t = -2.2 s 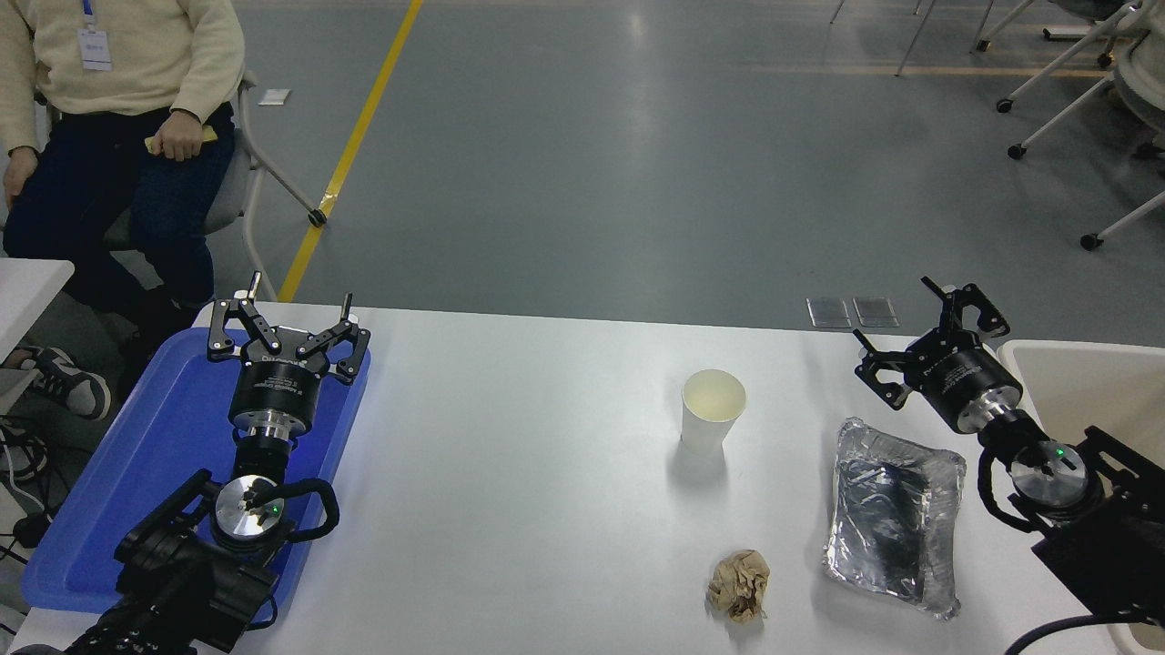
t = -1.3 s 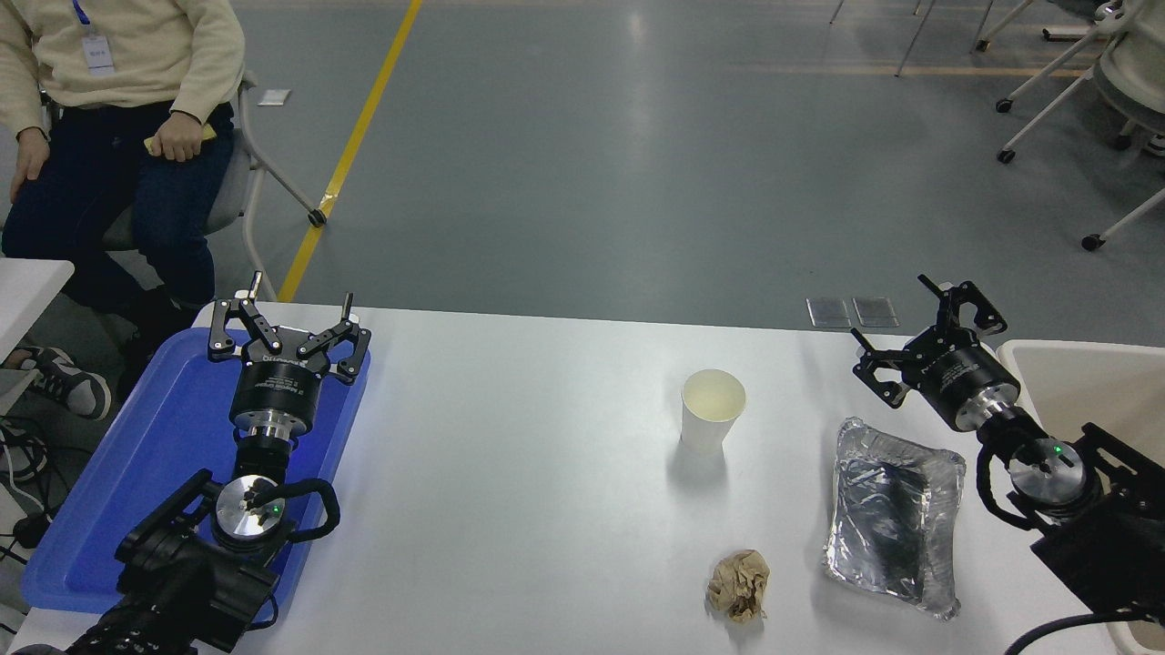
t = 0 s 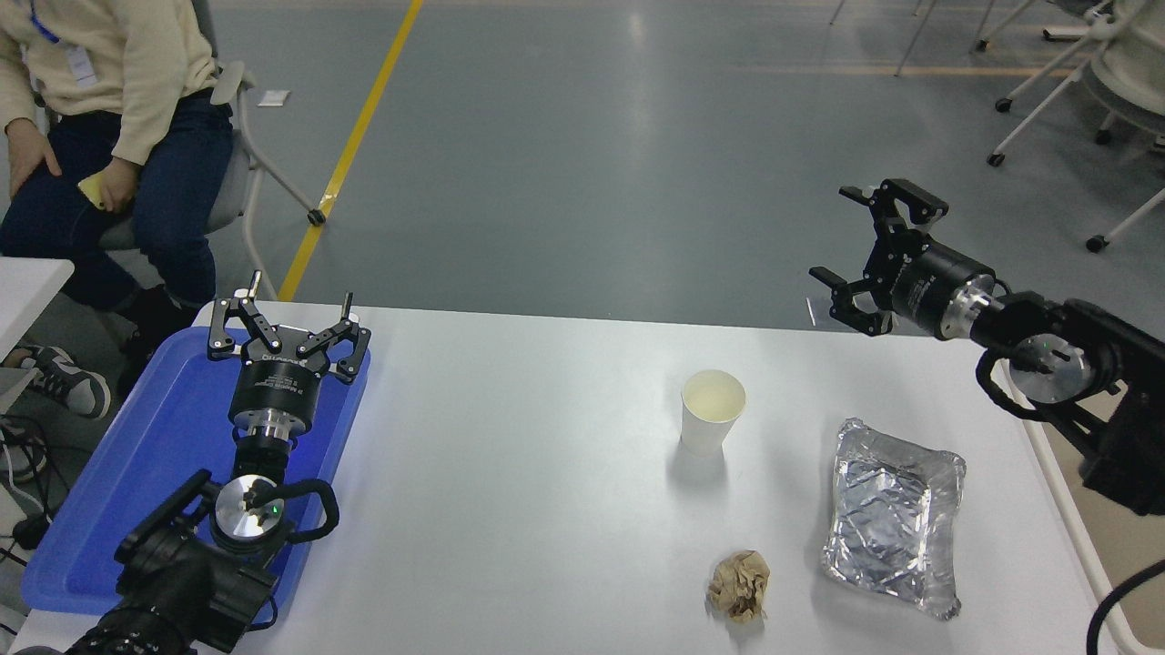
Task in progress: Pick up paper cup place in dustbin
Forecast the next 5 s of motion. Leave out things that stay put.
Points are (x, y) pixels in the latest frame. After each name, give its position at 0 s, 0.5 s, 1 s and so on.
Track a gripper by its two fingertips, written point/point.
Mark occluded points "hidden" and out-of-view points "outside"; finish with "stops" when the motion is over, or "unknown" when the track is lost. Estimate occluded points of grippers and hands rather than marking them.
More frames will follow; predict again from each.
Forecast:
robot's right gripper: (845, 198)/(816, 271) (759, 219)/(773, 289) (711, 309)/(766, 346) (722, 362)/(793, 365) (718, 411)/(798, 415) (777, 429)/(862, 422) (722, 381)/(799, 374) (695, 373)/(765, 367) (713, 388)/(773, 378) (732, 399)/(748, 396) (734, 401)/(734, 401)

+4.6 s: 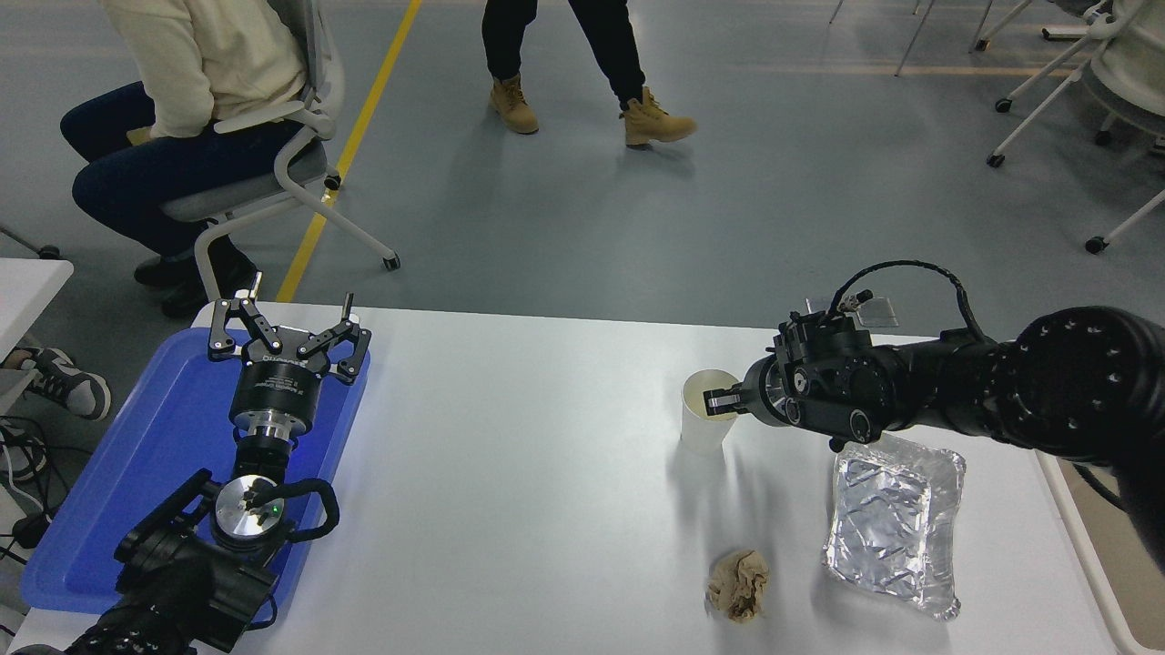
white paper cup: (712, 409) (706, 404) (721, 350) (737, 300) (749, 279) (806, 267) (980, 277) (1113, 295) hidden hidden (1155, 467)
robot's right gripper: (739, 400)/(739, 400) (731, 395)/(731, 395) (737, 338)/(737, 338) (764, 289)/(764, 289) (780, 261)/(780, 261) (815, 248)/(815, 248) (1015, 261)/(1015, 261) outside outside outside outside

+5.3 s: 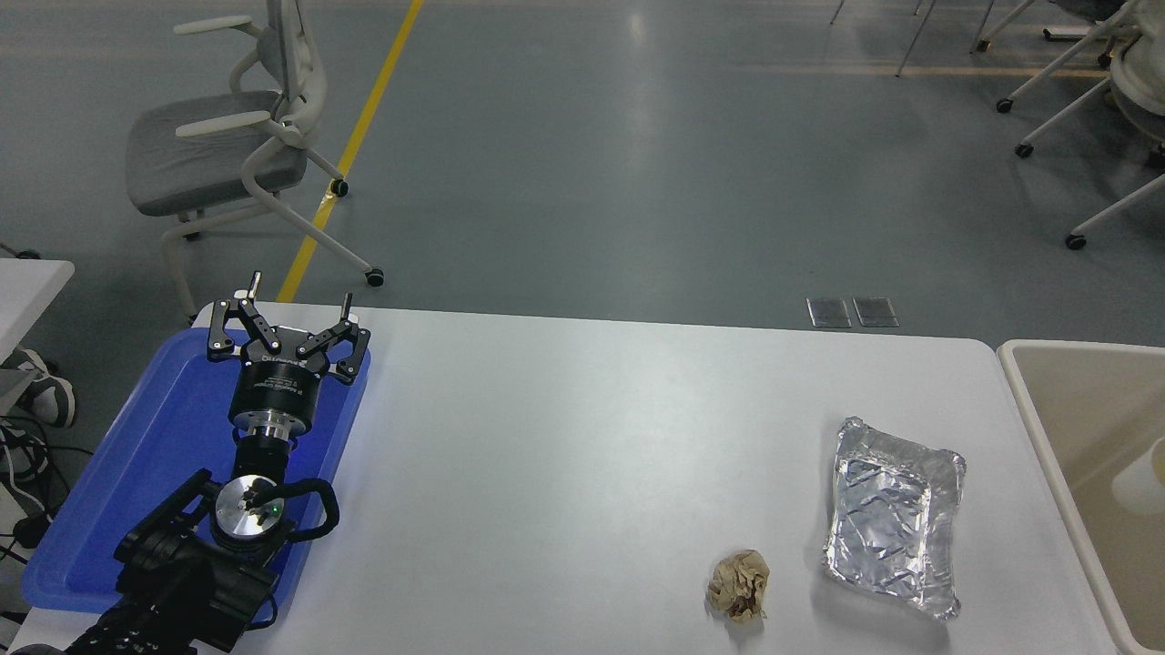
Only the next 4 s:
robot's right gripper: outside (1161, 471)/outside (1097, 408)/outside (1022, 333)/(1093, 364) (966, 283)/(1038, 305) (905, 281)/(980, 291) (815, 382)/(890, 378) (767, 419)/(848, 423) (835, 452)/(925, 461)

